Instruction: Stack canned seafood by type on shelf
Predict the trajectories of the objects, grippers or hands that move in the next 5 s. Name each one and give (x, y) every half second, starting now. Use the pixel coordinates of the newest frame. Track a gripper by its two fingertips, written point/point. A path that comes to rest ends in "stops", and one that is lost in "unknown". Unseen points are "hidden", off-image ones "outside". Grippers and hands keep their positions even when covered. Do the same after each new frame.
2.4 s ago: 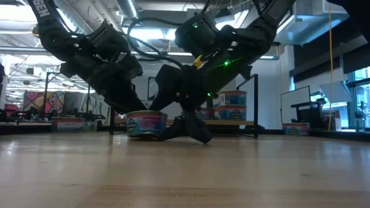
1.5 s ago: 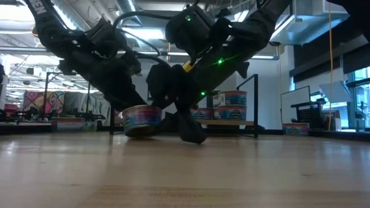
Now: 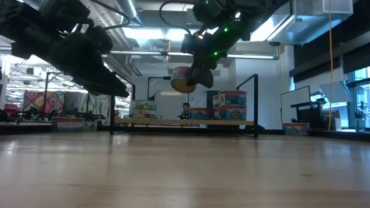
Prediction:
blue and pink seafood can: (184, 80) (188, 78) (191, 78) (192, 85) (194, 93) (198, 98) (200, 99) (200, 101) (200, 102) (200, 102) hidden
robot's left gripper: (129, 94)/(125, 88) (129, 94)/(126, 88) (129, 93)/(127, 87) (129, 93)/(127, 87) (129, 93)/(127, 87) (129, 93)/(127, 87) (129, 93)/(127, 87) (129, 93)/(127, 87) (129, 93)/(127, 87) (133, 83)/(128, 78) (90, 86)/(74, 79)
robot's right gripper: (188, 84)/(189, 76) (191, 78)/(194, 71) (193, 81)/(196, 75) (196, 83)/(199, 78) (196, 94)/(198, 88) (200, 101)/(202, 94) (200, 106)/(202, 94) (205, 105)/(206, 94) (194, 86)/(196, 78) (179, 104)/(177, 96) (182, 117)/(182, 113)

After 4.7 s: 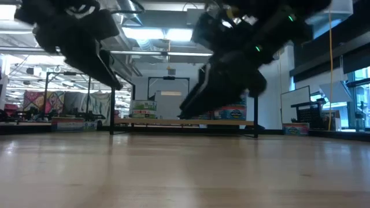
blue and pink seafood can: hidden hidden hidden hidden hidden (5, 133) (88, 133) (145, 133) (146, 133) (153, 129) (160, 127)
robot's left gripper: (121, 88)/(114, 84) (72, 76)/(48, 65) outside outside outside outside (132, 122)/(117, 124) (147, 85)/(135, 83) (154, 106)/(139, 104) (157, 121)/(146, 118) (159, 125)/(154, 120)
robot's right gripper: (183, 117)/(182, 109) (180, 112)/(180, 111) (168, 92)/(172, 101) (163, 82)/(170, 97) (164, 85)/(171, 100) (180, 102)/(182, 115) (206, 88)/(200, 97) (174, 28)/(174, 48) (178, 44)/(174, 60) (177, 74)/(168, 81) (185, 112)/(177, 94)

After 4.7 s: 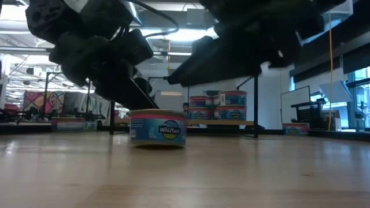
blue and pink seafood can: (158, 128) (161, 126) (165, 124) (168, 122) (171, 120) (169, 97) (183, 91) (199, 101) (201, 109) stops
robot's left gripper: (158, 124)/(149, 120) (159, 125)/(155, 119) (161, 125)/(159, 118) (162, 125)/(160, 116) (152, 95)/(150, 85) (111, 71)/(103, 61) (110, 67)/(106, 60) (105, 83)/(101, 79) (105, 82)/(102, 79) (107, 79)/(103, 74) (109, 77)/(105, 71)
robot's right gripper: (181, 83)/(170, 81) (187, 122)/(181, 100) (188, 143)/(178, 113) (176, 144)/(170, 122) (179, 134)/(174, 115) (169, 97)/(169, 84) (183, 91)/(183, 80) (200, 107)/(201, 98) (200, 112)/(202, 100) (200, 112)/(204, 100) (204, 89)/(204, 80)

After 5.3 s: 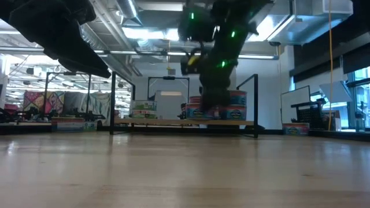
blue and pink seafood can: hidden hidden hidden hidden hidden hidden (339, 140) (265, 136) (215, 134) (231, 135) (231, 135)
robot's left gripper: (110, 75)/(106, 69) (110, 75)/(106, 69) (110, 75)/(106, 69) (104, 76)/(98, 67) (103, 94)/(95, 87) (95, 108)/(84, 101) (98, 109)/(89, 101) (116, 100)/(110, 94) (140, 99)/(140, 91) (194, 64)/(202, 51) (220, 78)/(230, 66)
robot's right gripper: (203, 112)/(203, 107) (205, 115)/(205, 112) (278, 64)/(275, 65) outside outside outside (342, 148)/(334, 147) (247, 139)/(246, 138) (220, 117)/(219, 117) (311, 96)/(298, 96) (322, 88)/(308, 91)

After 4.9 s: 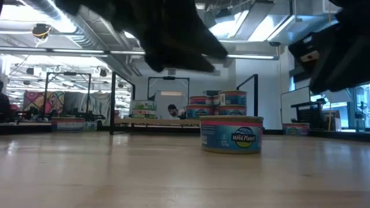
blue and pink seafood can: (231, 135) (231, 135) (234, 134) (238, 132) (236, 130) (236, 128) (234, 130) (233, 128) (229, 125) (234, 121) (239, 112)
robot's left gripper: (213, 66)/(224, 52) (226, 102)/(235, 96) (229, 120)/(238, 118) (228, 128)/(238, 120) (227, 130)/(237, 119) (226, 130)/(236, 119) (225, 130)/(235, 118) (225, 130)/(235, 118) (225, 130)/(235, 118) (223, 118)/(233, 103) (193, 105)/(201, 96)
robot's right gripper: (333, 87)/(317, 89) (328, 106)/(290, 106) (311, 126)/(270, 112) (276, 125)/(252, 98) (269, 135)/(249, 107) (262, 140)/(244, 114) (260, 153)/(241, 124) (252, 153)/(236, 125) (240, 144)/(232, 126) (250, 133)/(240, 115) (262, 122)/(251, 103)

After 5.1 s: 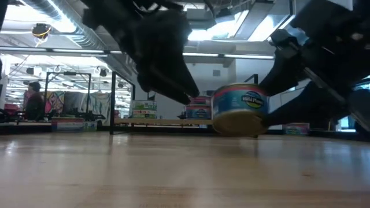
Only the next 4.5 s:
blue and pink seafood can: (240, 110) (224, 109) (198, 84) (182, 70) (180, 73) (178, 75) (183, 70) (194, 85) (199, 93) (201, 97)
robot's left gripper: (188, 100)/(196, 92) (146, 99)/(146, 88) (132, 104)/(128, 94) (133, 107)/(130, 99) (140, 108)/(141, 104) (140, 110)/(139, 106) (138, 115)/(136, 111) stops
robot's right gripper: (259, 120)/(249, 102) (234, 116)/(230, 101) (201, 90)/(204, 80) (183, 71)/(186, 62) (183, 78)/(184, 69) (180, 78)/(182, 69) (184, 73)/(186, 65) (195, 88)/(198, 82) (198, 95)/(200, 89) (199, 102)/(202, 93)

